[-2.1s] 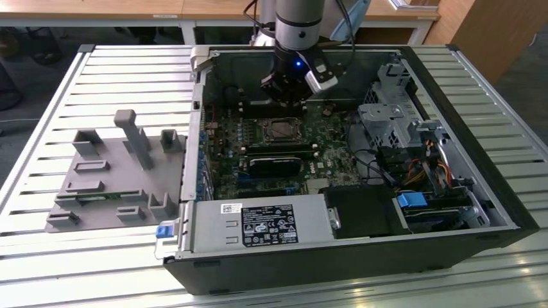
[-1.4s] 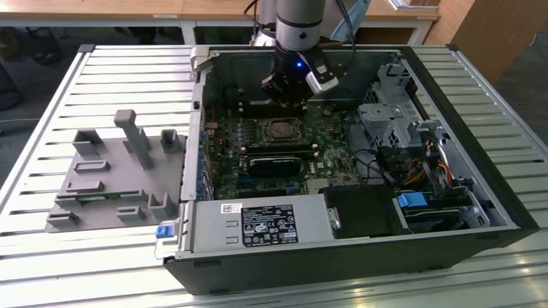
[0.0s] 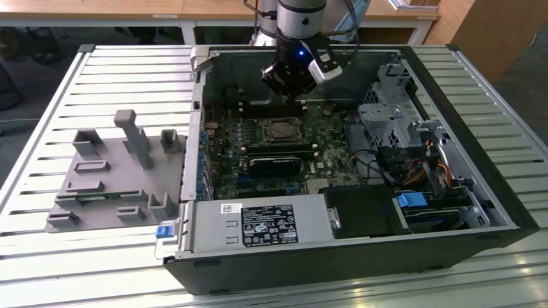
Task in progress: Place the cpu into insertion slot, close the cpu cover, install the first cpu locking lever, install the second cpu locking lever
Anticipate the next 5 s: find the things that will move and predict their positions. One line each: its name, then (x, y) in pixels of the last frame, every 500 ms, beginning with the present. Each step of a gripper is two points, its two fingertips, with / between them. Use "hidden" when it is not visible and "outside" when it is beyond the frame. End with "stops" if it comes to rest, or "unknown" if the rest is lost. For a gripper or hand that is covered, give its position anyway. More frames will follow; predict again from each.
gripper: (289, 112)/(288, 112) (289, 109)/(289, 109) (290, 113)/(290, 113) (291, 120)/(291, 120) (291, 123)/(290, 123) (291, 127)/(291, 127) (291, 130)/(291, 130) (292, 133)/(291, 133) stops

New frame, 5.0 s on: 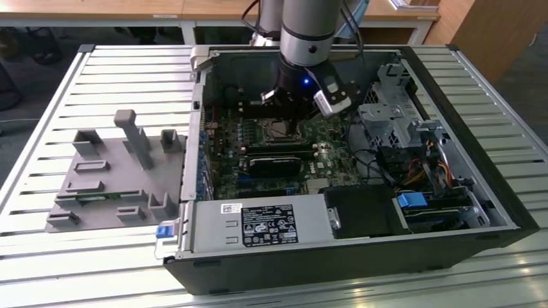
metal CPU locking lever: (298, 133) (295, 133) (292, 134) (290, 135) (289, 135) (287, 136) (286, 137) stops
gripper: (290, 137)/(289, 137) (286, 138)/(286, 138) (281, 138)/(281, 138) (279, 140)/(279, 140) (278, 141)/(278, 141) (275, 141)/(275, 141) (273, 143)/(273, 143) (273, 144)/(272, 144) (272, 145)/(272, 145) (270, 145)/(269, 145) (268, 145)/(267, 145)

